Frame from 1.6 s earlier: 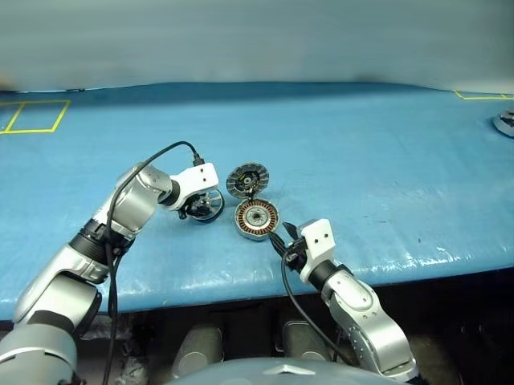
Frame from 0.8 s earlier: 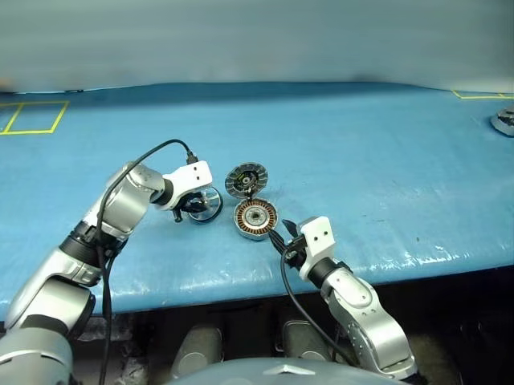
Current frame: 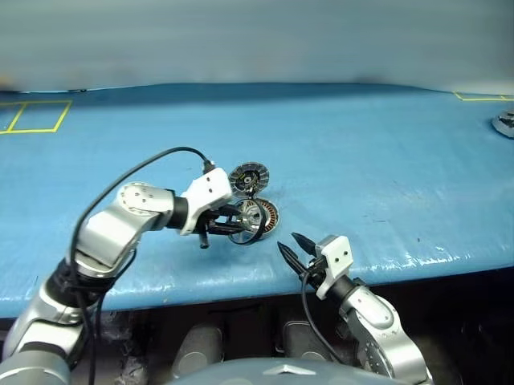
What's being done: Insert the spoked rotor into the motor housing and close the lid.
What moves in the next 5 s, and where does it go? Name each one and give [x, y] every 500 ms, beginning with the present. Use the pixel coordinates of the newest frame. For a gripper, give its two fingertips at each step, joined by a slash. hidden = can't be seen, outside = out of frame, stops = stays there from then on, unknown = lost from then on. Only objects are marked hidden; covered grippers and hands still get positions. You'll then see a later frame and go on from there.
spoked rotor: [246, 221] [250, 220] [255, 218] [258, 217] [258, 217] [258, 217] [255, 217] [255, 217] hidden hidden hidden
round motor lid: [249, 180] [249, 180] [249, 180] [249, 180] [249, 180] [249, 180] [249, 190] [256, 209] [261, 214] stops
left gripper: [247, 228]/[242, 212] [252, 227]/[245, 211] [257, 226]/[248, 211] [258, 228]/[246, 215] [225, 248]/[223, 245] [233, 178]/[231, 175] [255, 175]/[251, 171] [261, 206]/[258, 201] [249, 217]/[246, 214] [234, 221]/[231, 219] [230, 223]/[227, 221]
right gripper: [277, 241]/[292, 233] [276, 241]/[291, 233] [275, 241]/[290, 233] [276, 238]/[290, 230] [281, 225]/[296, 216] [275, 240]/[291, 232] [277, 243]/[293, 236] [281, 236]/[298, 230] [273, 227]/[292, 212] [256, 222]/[278, 195] [254, 223]/[273, 198]

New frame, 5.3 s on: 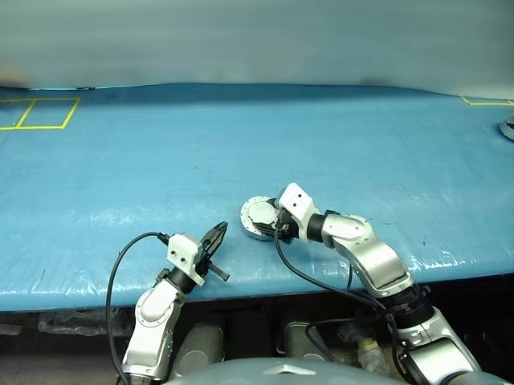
round motor lid: [262, 215] [262, 215] [260, 216] [260, 217] [261, 217] [265, 218] [268, 219] [268, 220] [264, 220] [259, 221] [252, 206]
round motor housing: [262, 220] [262, 220] [260, 221] [260, 222] [261, 222] [265, 223] [268, 224] [268, 225] [264, 225] [259, 225] [252, 211]
left gripper: [227, 224]/[225, 221] [229, 224]/[226, 222] [242, 205]/[239, 202] [246, 205]/[242, 202] [246, 212]/[243, 208] [250, 215]/[247, 212] [254, 215]/[251, 213] [254, 214]/[251, 212] [250, 213]/[247, 210] [246, 211]/[243, 209] [239, 197]/[238, 208]
right gripper: [253, 223]/[271, 200] [252, 223]/[270, 200] [250, 224]/[268, 201] [249, 224]/[268, 202] [250, 224]/[268, 202] [269, 234]/[291, 213] [284, 218]/[308, 223] [285, 213]/[292, 227] [279, 219]/[285, 232] [273, 225]/[277, 237] [267, 210]/[270, 224]

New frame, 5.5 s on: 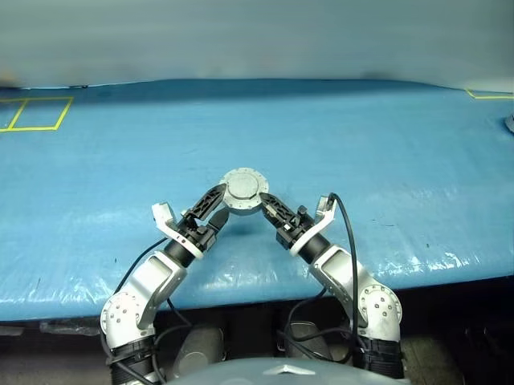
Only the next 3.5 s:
round motor lid: [243, 188] [237, 191] [232, 192] [218, 157] [205, 151] [197, 159] [200, 161] [204, 159]
round motor housing: [243, 193] [237, 195] [232, 197] [218, 160] [205, 155] [197, 163] [200, 166] [204, 164]
left gripper: [226, 184]/[228, 209] [230, 184]/[231, 208] [233, 182]/[232, 205] [219, 148]/[217, 167] [211, 141]/[209, 160] [205, 181]/[200, 189] [216, 215]/[196, 207] [226, 219]/[197, 205]
right gripper: [259, 192]/[263, 209] [255, 203]/[259, 217] [255, 214]/[259, 226] [271, 223]/[303, 213] [277, 226]/[311, 215] [272, 227]/[305, 217] [262, 231]/[294, 218] [259, 233]/[290, 217]

